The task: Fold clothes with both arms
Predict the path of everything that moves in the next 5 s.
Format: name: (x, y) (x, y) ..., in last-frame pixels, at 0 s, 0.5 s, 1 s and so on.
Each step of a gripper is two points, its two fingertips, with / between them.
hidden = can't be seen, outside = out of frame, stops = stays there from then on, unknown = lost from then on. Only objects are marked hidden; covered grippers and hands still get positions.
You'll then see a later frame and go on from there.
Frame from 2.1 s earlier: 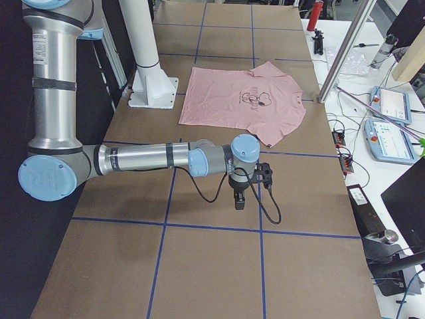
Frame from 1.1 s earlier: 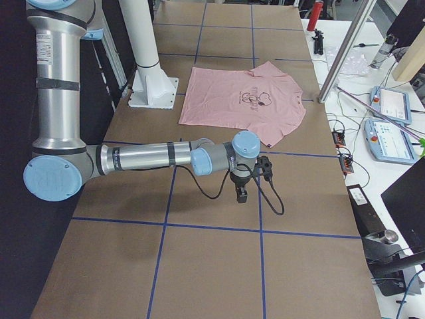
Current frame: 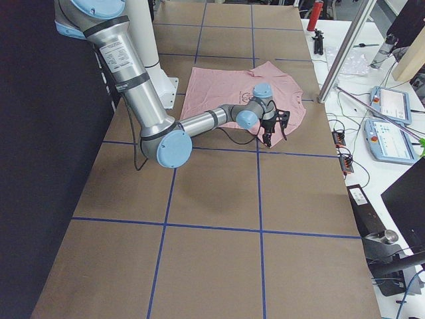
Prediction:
robot's left gripper: outside outside outside outside outside outside outside/(239, 0) (258, 29)/(256, 33) (269, 52)/(268, 57) (268, 61)/(267, 64) (269, 61)/(268, 65)
robot's right gripper: (273, 134)/(269, 145) (273, 139)/(269, 148) (272, 143)/(270, 148) (273, 137)/(273, 138) (273, 118)/(273, 118) (274, 113)/(273, 116) (276, 97)/(273, 108) (269, 92)/(265, 107) (262, 96)/(258, 111) (262, 98)/(257, 114) (261, 101)/(257, 116)

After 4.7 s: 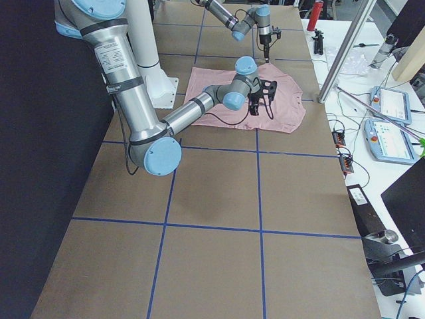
robot's left gripper: (268, 61)/(267, 65) (269, 62)/(268, 65) (268, 64)/(268, 65) (270, 63)/(270, 63) (270, 69)/(271, 69) (277, 77)/(277, 77) (272, 82)/(273, 83) (259, 78)/(263, 80) (236, 66)/(238, 67) (227, 60)/(229, 62) (223, 61)/(226, 64)
robot's right gripper: (261, 99)/(257, 115) (261, 102)/(257, 117) (261, 102)/(256, 117) (261, 102)/(256, 117) (261, 103)/(257, 118) (260, 104)/(257, 120) (260, 105)/(257, 120) (257, 102)/(253, 117) (235, 100)/(229, 114) (206, 100)/(198, 113) (194, 105)/(186, 116)

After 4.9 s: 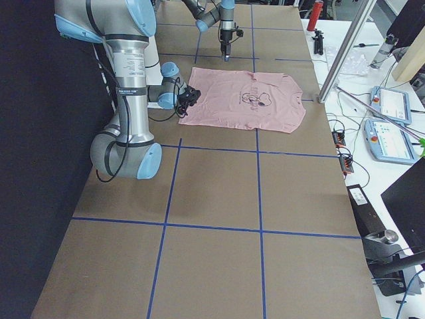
robot's left gripper: (224, 60)/(226, 63) (223, 62)/(226, 65) (223, 62)/(225, 65) (223, 62)/(226, 65) (223, 62)/(226, 65) (223, 61)/(226, 63) (216, 62)/(220, 65) (201, 62)/(205, 68) (194, 62)/(198, 68) (194, 65)/(197, 71) (194, 67)/(196, 71)
robot's right gripper: (195, 103)/(187, 115) (193, 108)/(184, 118) (188, 114)/(179, 123) (185, 118)/(177, 126) (183, 121)/(180, 124) (182, 118)/(182, 118) (184, 113)/(184, 113) stops

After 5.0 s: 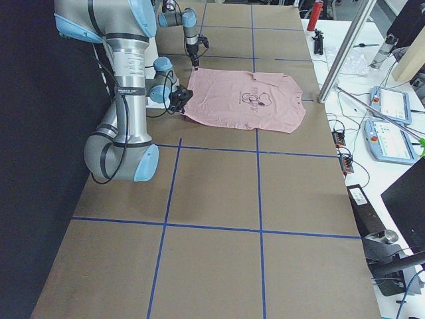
pink t-shirt: (243, 100) (243, 100) (243, 100) (241, 100) (242, 101) (245, 101) (252, 103) (260, 104) (265, 104) stops
robot's left gripper: (194, 67)/(196, 71) (194, 68)/(196, 72) (195, 70)/(195, 70) (193, 67)/(193, 67) (190, 61)/(190, 61) (199, 60)/(199, 60) (224, 64)/(224, 64) (247, 63)/(247, 63) (266, 66)/(266, 66) (274, 60)/(274, 60) (272, 62)/(273, 62)
robot's right gripper: (184, 113)/(183, 113) (184, 113)/(183, 113) (183, 113)/(183, 113) (181, 116)/(181, 116) (179, 113)/(178, 113) (196, 105)/(196, 105) (229, 107)/(229, 107) (260, 115)/(260, 115) (281, 117)/(281, 117) (291, 118)/(291, 119) (287, 123)/(287, 124)

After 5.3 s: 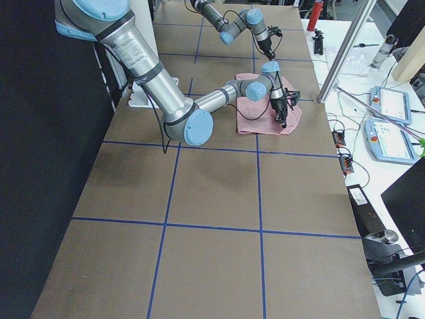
pink t-shirt: (268, 105) (268, 105) (268, 105) (268, 105) (268, 105) (268, 105) (268, 105) (268, 105) (261, 107) (253, 109) (240, 112)
robot's left gripper: (273, 65)/(273, 65) (276, 69)/(276, 69) (275, 70)/(276, 71) (271, 65)/(273, 66) (268, 64)/(270, 65) (268, 64)/(270, 65) (268, 64)/(270, 65) (268, 64)/(270, 65) (268, 64)/(270, 64) (263, 63)/(265, 64) (253, 62)/(255, 62)
robot's right gripper: (285, 127)/(285, 128) (287, 131)/(287, 131) (292, 128)/(291, 131) (293, 120)/(290, 126) (271, 121)/(267, 129) (251, 122)/(245, 130) (245, 123)/(238, 130) (242, 127)/(236, 134) (241, 130)/(240, 130) (228, 124)/(228, 124) (182, 110)/(181, 110)

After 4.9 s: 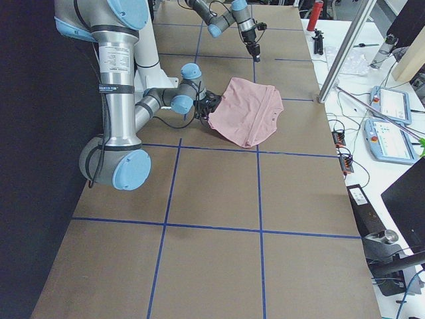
pink t-shirt: (248, 111) (221, 116) (210, 118) (210, 118) (210, 118) (210, 118) (210, 118) (210, 118) (212, 117) (220, 111) (235, 103)
robot's left gripper: (254, 62)/(256, 63) (250, 62)/(252, 63) (241, 69)/(243, 70) (229, 77)/(233, 80) (222, 79)/(226, 83) (219, 82)/(222, 86) (219, 82)/(223, 86) (220, 83)/(223, 87) (222, 85)/(223, 86) (241, 77)/(241, 77) (275, 77)/(276, 77)
robot's right gripper: (195, 114)/(194, 115) (168, 112)/(166, 115) (180, 112)/(173, 124) (198, 109)/(190, 121) (204, 104)/(196, 117) stops

